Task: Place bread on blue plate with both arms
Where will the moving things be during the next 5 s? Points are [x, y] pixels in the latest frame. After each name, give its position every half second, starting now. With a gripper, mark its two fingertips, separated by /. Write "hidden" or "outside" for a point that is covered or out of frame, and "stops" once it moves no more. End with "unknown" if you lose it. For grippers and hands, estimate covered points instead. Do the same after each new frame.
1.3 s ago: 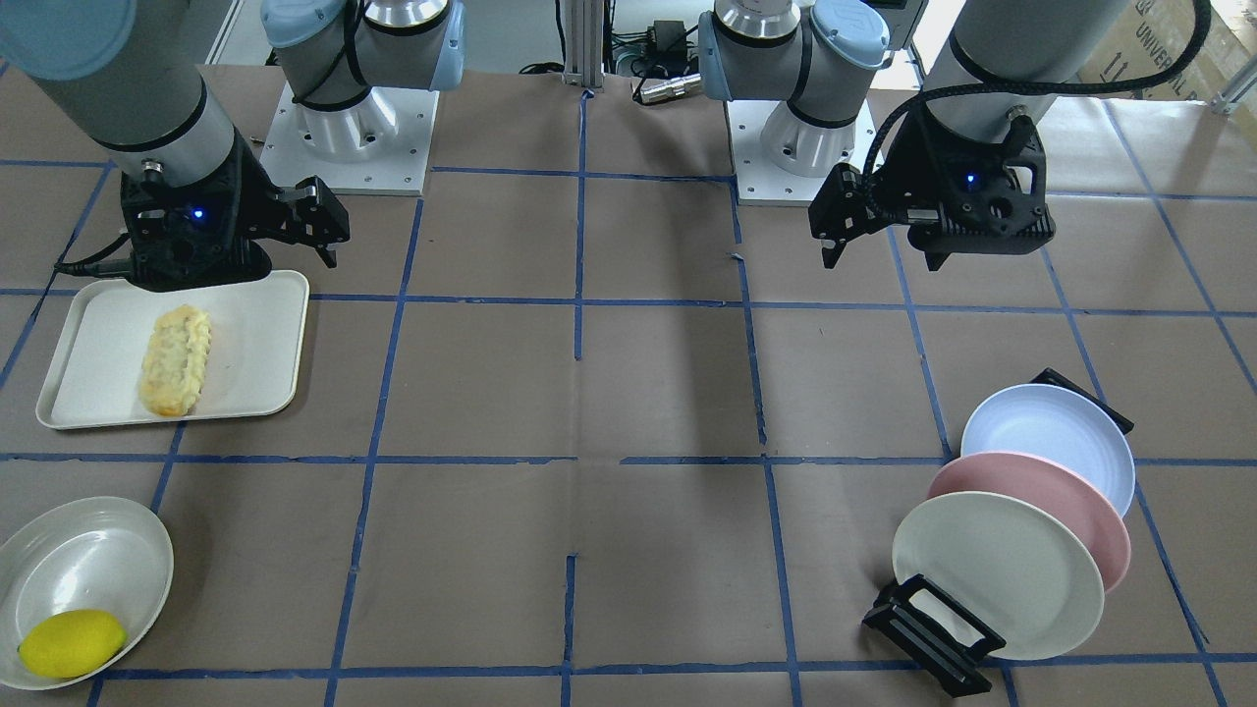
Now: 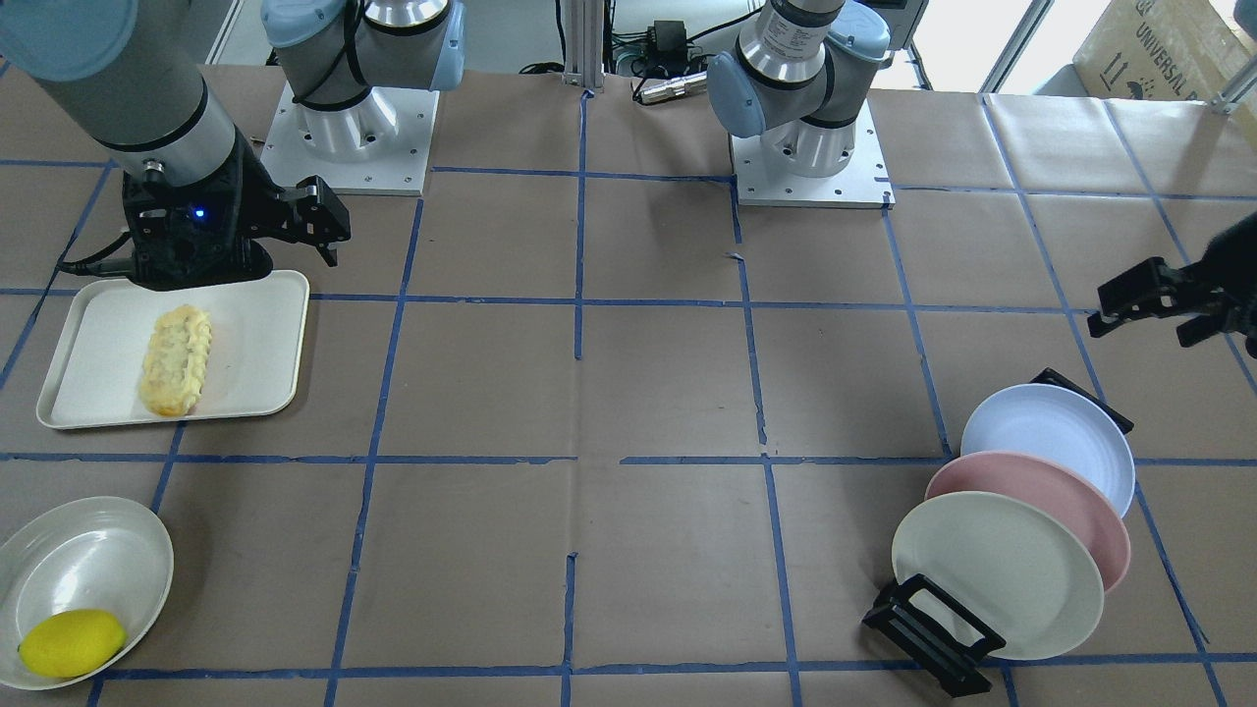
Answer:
yellow bread: [175, 359] [175, 359] [175, 359] [175, 359] [175, 360] [175, 361] [186, 353] [201, 343] [221, 327] [246, 306] [272, 284]
blue plate: [1047, 456] [1047, 456] [1047, 456] [1048, 456] [1055, 457] [1063, 459] [1052, 412] [1036, 353] [954, 342] [802, 382] [650, 423]
robot's left gripper: [1174, 338]/[1091, 329] [1223, 430]/[1155, 415] [1184, 488]/[1129, 473] [1137, 492]/[1095, 480] [1118, 485]/[1104, 481] [1133, 481]/[1129, 480] [1173, 445]/[1169, 444] [1174, 364]/[1169, 363] [1026, 335]/[1021, 333] [841, 382]/[835, 381] [704, 441]/[699, 440]
robot's right gripper: [332, 262]/[236, 274] [300, 271]/[207, 286] [212, 316]/[129, 331] [190, 348]/[114, 363] [198, 355]/[128, 370] [215, 354]/[149, 368] [215, 353]/[161, 365] [206, 355]/[192, 357] [236, 323]/[221, 325] [275, 295]/[259, 296] [301, 278]/[283, 278]

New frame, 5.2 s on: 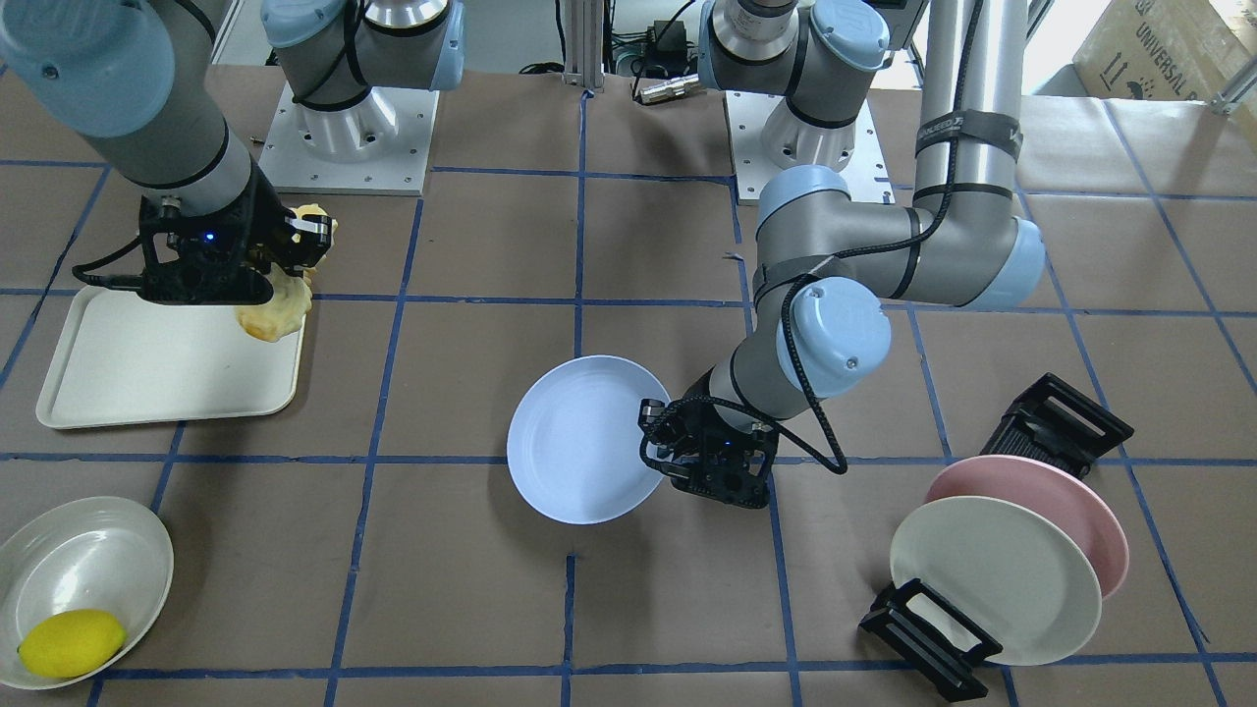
yellow bread: [283, 275] [283, 275] [324, 285] [376, 300] [456, 354] [536, 408] [599, 450] stops
robot's left gripper: [669, 452]/[664, 451] [640, 460]/[636, 459] [678, 453]/[632, 440] [800, 395]/[724, 385] [883, 311]/[794, 307] [903, 283]/[810, 281] [912, 278]/[818, 278] [906, 275]/[813, 274] [899, 272]/[807, 271] [902, 270]/[810, 269] [905, 263]/[812, 262]
robot's right gripper: [300, 277]/[281, 277] [300, 276]/[280, 276] [303, 277]/[283, 277] [400, 301]/[379, 302] [567, 386]/[543, 389] [602, 431]/[573, 434] [620, 436]/[553, 442] [599, 442]/[524, 451] [514, 415]/[430, 426] [379, 318]/[287, 319] [351, 278]/[260, 279]

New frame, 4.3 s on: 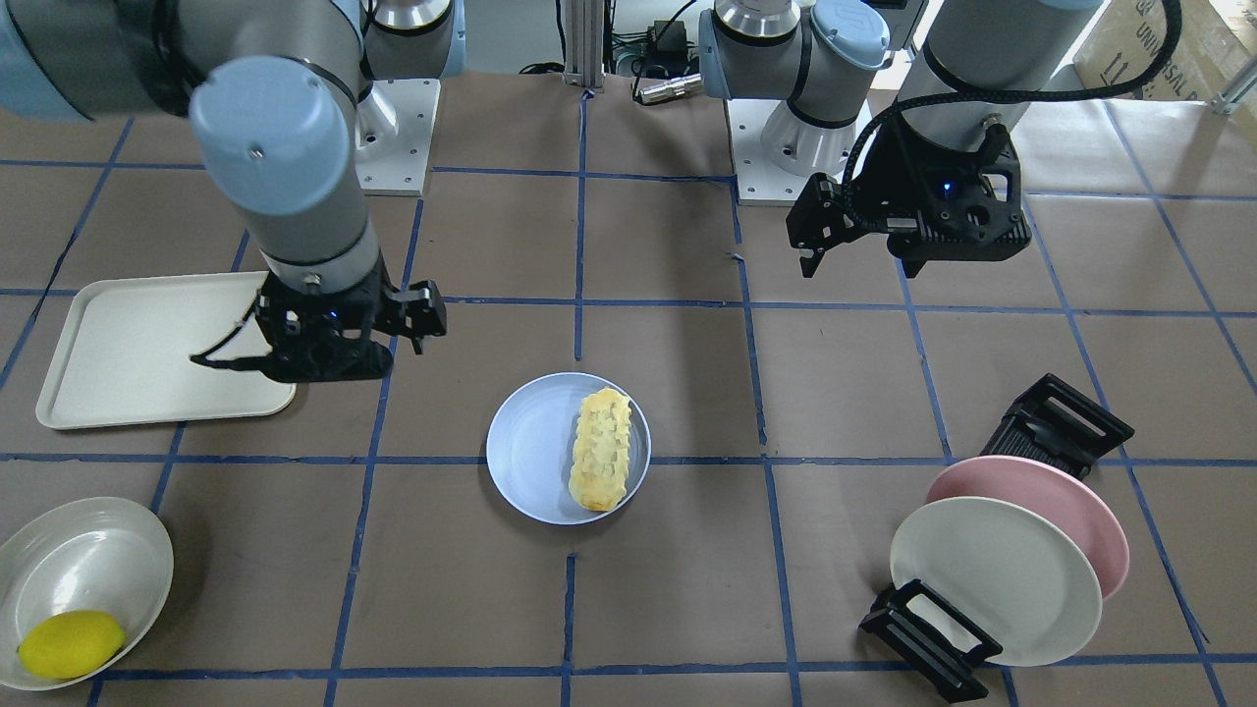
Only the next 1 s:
robot's right gripper: [417, 348]/[326, 352] [348, 290]/[256, 289] [354, 262]/[261, 269]

